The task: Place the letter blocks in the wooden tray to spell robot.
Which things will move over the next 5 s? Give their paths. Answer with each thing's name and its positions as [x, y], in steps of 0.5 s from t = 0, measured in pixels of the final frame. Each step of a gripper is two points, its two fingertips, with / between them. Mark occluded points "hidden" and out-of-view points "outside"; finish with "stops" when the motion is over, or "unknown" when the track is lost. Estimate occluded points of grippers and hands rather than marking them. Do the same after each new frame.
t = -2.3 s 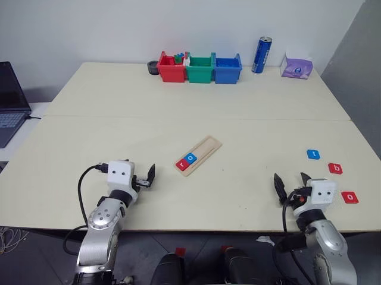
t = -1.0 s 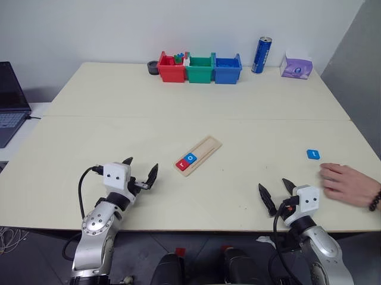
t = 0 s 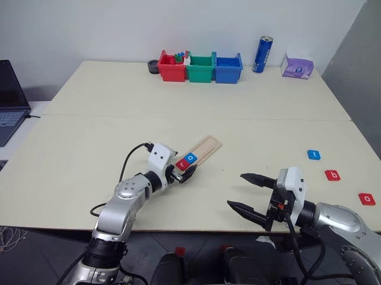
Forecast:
wooden tray: [198, 156] [198, 156] [199, 156] [203, 162] [219, 177] [242, 194] stops
red letter r block: [183, 164] [183, 164] [184, 165] [187, 171] [199, 180] [217, 189] stops
blue letter o block: [190, 158] [190, 158] [192, 158] [196, 165] [210, 177] [230, 191] stops
left gripper: [177, 153]/[197, 164] [180, 156]/[198, 168] [180, 159]/[198, 170] [184, 165]/[198, 178] [199, 173]/[208, 191] [222, 181]/[222, 204] [224, 181]/[223, 206] [221, 180]/[220, 207] [210, 177]/[211, 203] [198, 175]/[201, 201] [193, 169]/[198, 194]
right gripper: [227, 201]/[240, 175] [228, 201]/[240, 174] [228, 202]/[240, 174] [231, 202]/[243, 174] [248, 211]/[260, 183] [273, 226]/[285, 199] [272, 219]/[285, 192] [272, 211]/[285, 185] [279, 196]/[296, 174] [279, 182]/[298, 163] [278, 179]/[298, 161]

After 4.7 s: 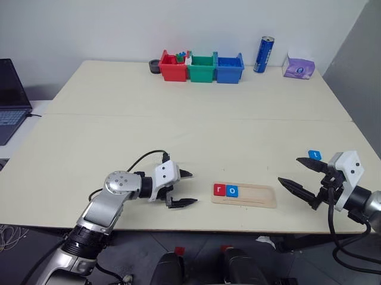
red letter b block: hidden hidden [332, 175] [332, 175] [332, 176] [335, 183] [301, 192] [299, 192] [299, 192] [299, 192] [283, 190]
left gripper: [193, 175]/[198, 200] [193, 164]/[198, 191] [201, 167]/[203, 194] [202, 172]/[202, 200] [200, 176]/[201, 205] [197, 178]/[197, 206] [198, 177]/[198, 207] [198, 177]/[198, 206] [201, 178]/[201, 207] [201, 178]/[201, 207] [197, 179]/[197, 208]
right gripper: [277, 178]/[296, 159] [279, 180]/[299, 163] [294, 177]/[321, 168] [318, 173]/[344, 171] [320, 174]/[341, 174] [326, 182]/[343, 183] [292, 189]/[310, 190] [295, 166]/[321, 163] [293, 198]/[307, 178] [292, 204]/[298, 182] [280, 198]/[282, 183]

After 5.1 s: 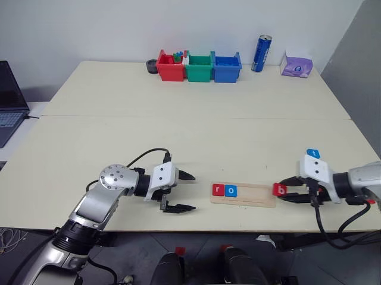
red letter b block: [280, 190] [254, 190] [248, 191] [245, 193] [245, 193] [244, 193] [241, 192] stops
left gripper: [196, 179]/[196, 208] [196, 178]/[198, 207] [197, 178]/[198, 206] [197, 177]/[199, 205] [196, 177]/[199, 205] [196, 177]/[199, 205] [196, 177]/[199, 205] [197, 177]/[199, 205] [197, 177]/[199, 205] [197, 176]/[200, 204] [198, 174]/[201, 202]
right gripper: [277, 197]/[279, 183] [251, 197]/[254, 183] [245, 197]/[248, 182] [245, 203]/[248, 181] [254, 201]/[256, 192] [252, 197]/[253, 196] [247, 191]/[248, 189] [245, 193]/[246, 191] [237, 199]/[239, 197] [242, 187]/[243, 185] [252, 169]/[254, 165]

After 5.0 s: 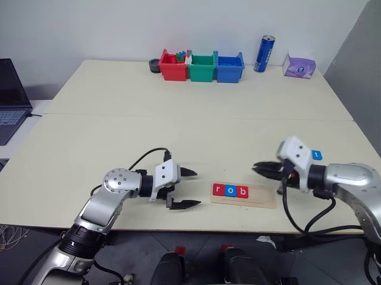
red letter o block: hidden hidden [367, 198] [352, 196] [334, 194] [304, 190] [293, 188] [288, 186] [288, 187] [285, 190] [270, 191]
left gripper: [198, 174]/[201, 202] [202, 173]/[206, 201] [209, 172]/[212, 201] [207, 174]/[210, 203] [204, 176]/[207, 204] [199, 175]/[202, 203] [192, 174]/[198, 201] [187, 172]/[194, 198] [190, 170]/[195, 197] stops
right gripper: [252, 169]/[254, 165] [321, 172]/[345, 168] [355, 193]/[380, 191] [341, 196]/[363, 193] [326, 194]/[344, 192] [294, 187]/[311, 183] [279, 177]/[300, 170] [273, 184]/[290, 167] [281, 197]/[286, 175] [279, 196]/[281, 183] [264, 197]/[265, 183]

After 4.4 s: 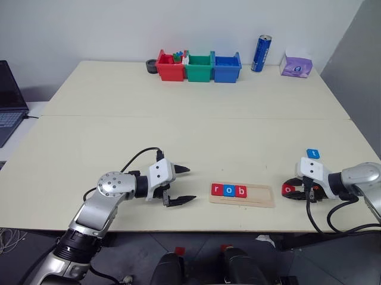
red letter o block: [288, 189] [273, 190] [257, 192] [254, 192] [254, 192] [254, 192] [254, 192] [246, 191] stops
right gripper: [282, 195]/[284, 183] [267, 196]/[268, 183] [251, 197]/[253, 183] [249, 198]/[249, 183] [249, 196]/[254, 176] [261, 192]/[262, 190] [260, 195]/[261, 193] [252, 192]/[253, 190] [277, 159]/[286, 151] [296, 150]/[318, 148] [303, 152]/[322, 152]

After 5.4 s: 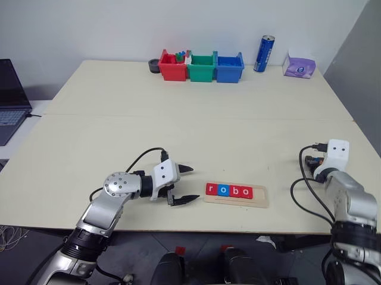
blue letter t block: [315, 162] [297, 184] [295, 184] [295, 184] [295, 184] [287, 188] [263, 194] [259, 192] stops
right gripper: [306, 159]/[323, 160] [287, 178]/[307, 179] [283, 169]/[308, 167] [285, 184]/[302, 171] [286, 194]/[295, 176] [281, 193]/[285, 181] [259, 201]/[261, 187] [254, 198]/[255, 185] [252, 199]/[255, 177] [253, 193]/[254, 174] [249, 185]/[249, 180]

